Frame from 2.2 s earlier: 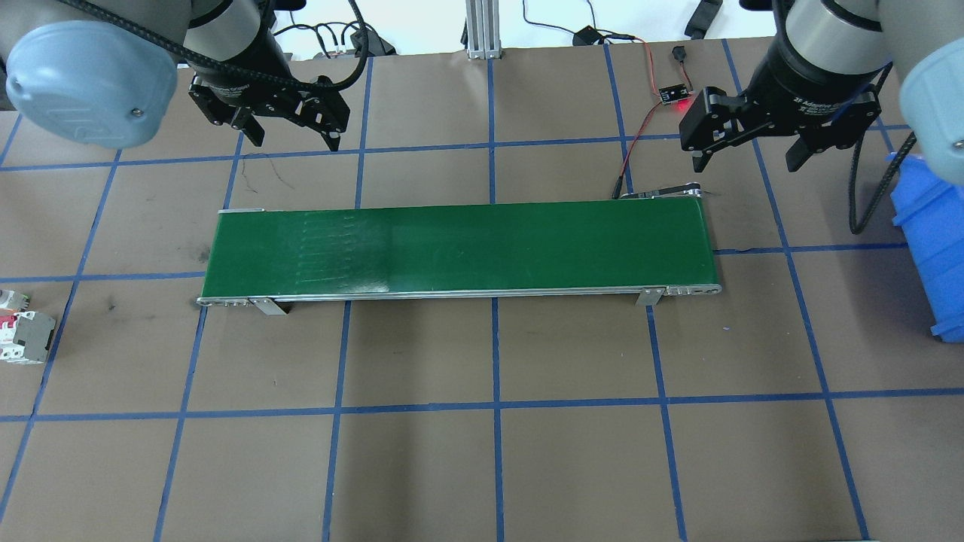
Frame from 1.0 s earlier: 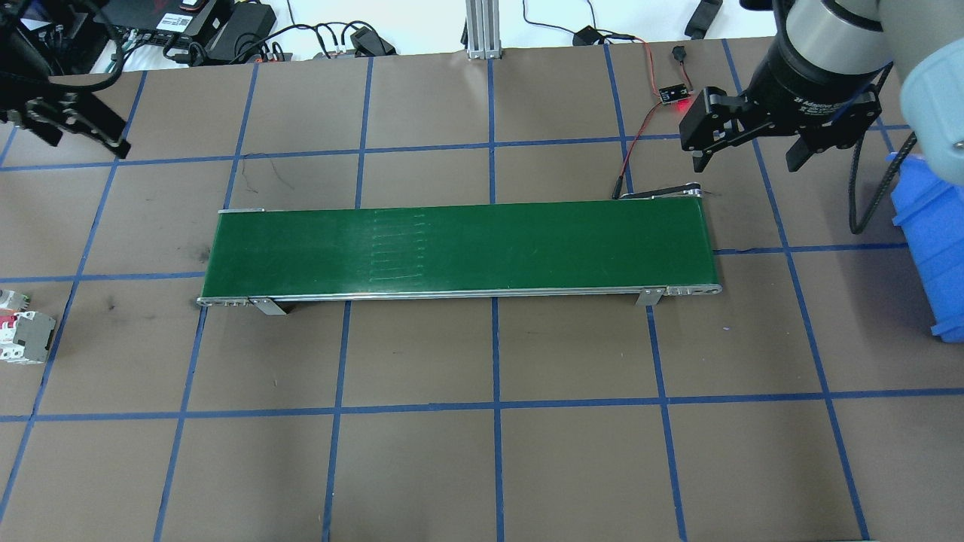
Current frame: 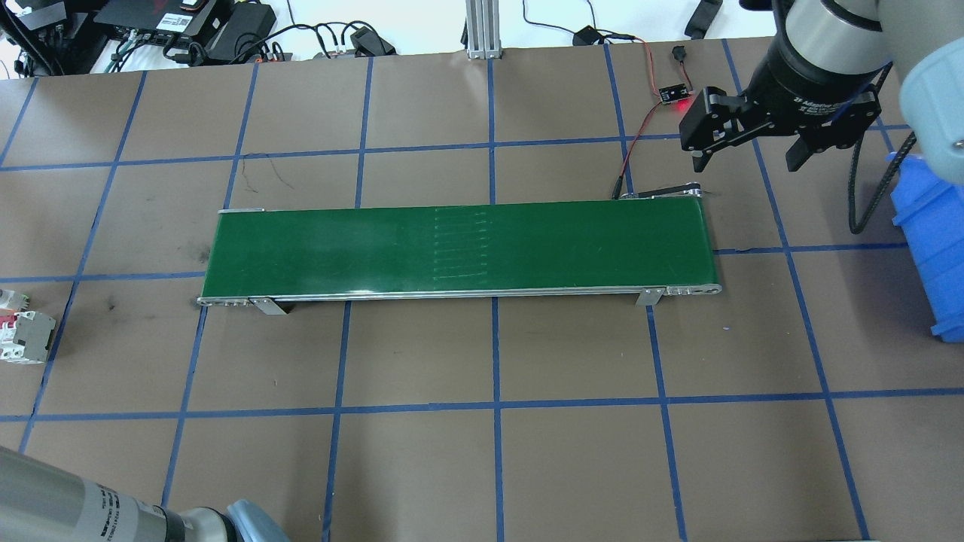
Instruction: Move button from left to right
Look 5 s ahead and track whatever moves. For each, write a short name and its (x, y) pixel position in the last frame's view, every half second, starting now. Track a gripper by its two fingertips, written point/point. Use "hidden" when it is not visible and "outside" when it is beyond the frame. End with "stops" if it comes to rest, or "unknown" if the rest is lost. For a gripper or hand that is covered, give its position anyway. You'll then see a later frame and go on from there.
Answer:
green push button with white and orange body: (9, 300) (9, 300) (9, 300) (9, 300) (9, 300) (7, 300) (1, 298) (24, 238) (51, 169) (182, 198) (211, 223)
left gripper: outside outside (0, 289)/(14, 294) (0, 296)/(22, 299) (0, 303)/(21, 307) (0, 304)/(16, 308) (0, 301)/(8, 306) (18, 239)/(38, 247) (38, 169)/(73, 181) (167, 198)/(201, 205) (196, 225)/(227, 229)

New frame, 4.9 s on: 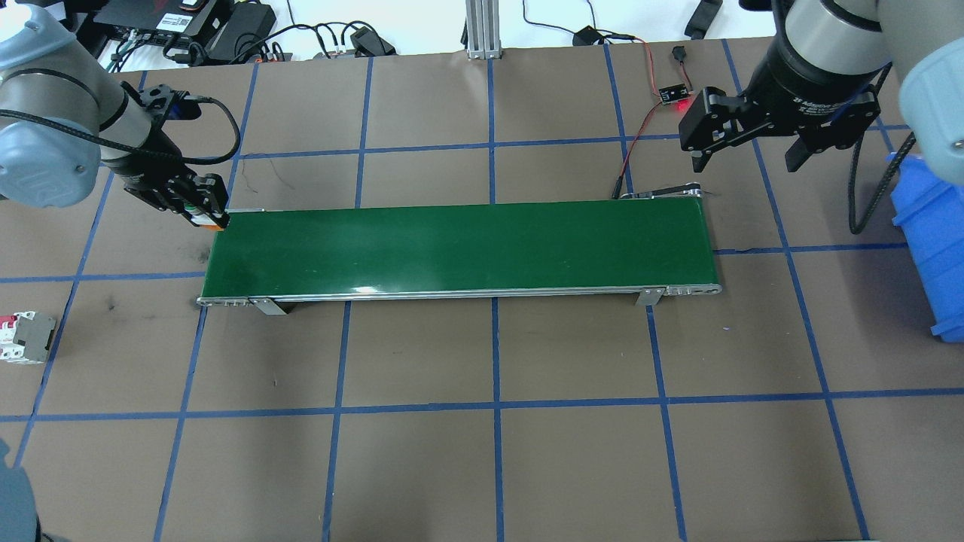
green push button with white and orange body: (208, 220) (223, 235) (229, 244) (259, 242) (284, 241) (314, 241) (359, 239) (386, 238) (428, 236) (460, 236) (498, 235)
left gripper: (193, 221)/(224, 226) (209, 237)/(238, 241) (212, 244)/(245, 249) (202, 236)/(258, 232) (202, 236)/(270, 229) (183, 236)/(257, 231) (176, 230)/(252, 227) stops
right gripper: (697, 170)/(792, 170) (697, 170)/(792, 170) (697, 170)/(792, 170) (697, 170)/(792, 170) (697, 171)/(792, 170) (693, 173)/(784, 172) (674, 163)/(749, 166) (643, 166)/(712, 173) (594, 173)/(659, 187) (559, 176)/(622, 196) (521, 196)/(584, 218)

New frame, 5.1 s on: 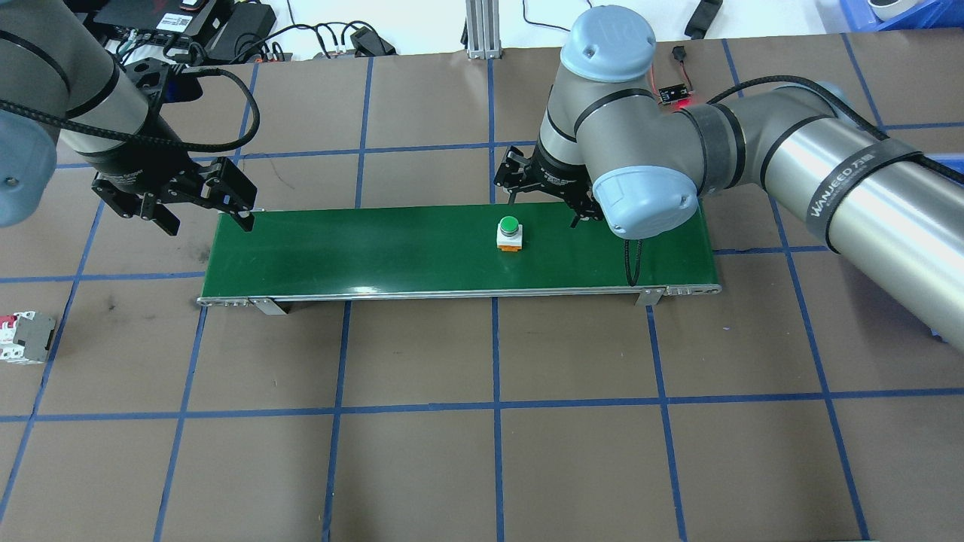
green push button with white and orange body: (509, 235) (546, 233) (589, 221) (701, 182) (869, 148) hidden hidden hidden hidden hidden hidden
right gripper: (511, 202)/(574, 224) (526, 215)/(581, 232) (569, 216)/(607, 223) (685, 181)/(721, 181) (856, 146)/(893, 142) outside outside outside outside outside (798, 147)/(883, 130)

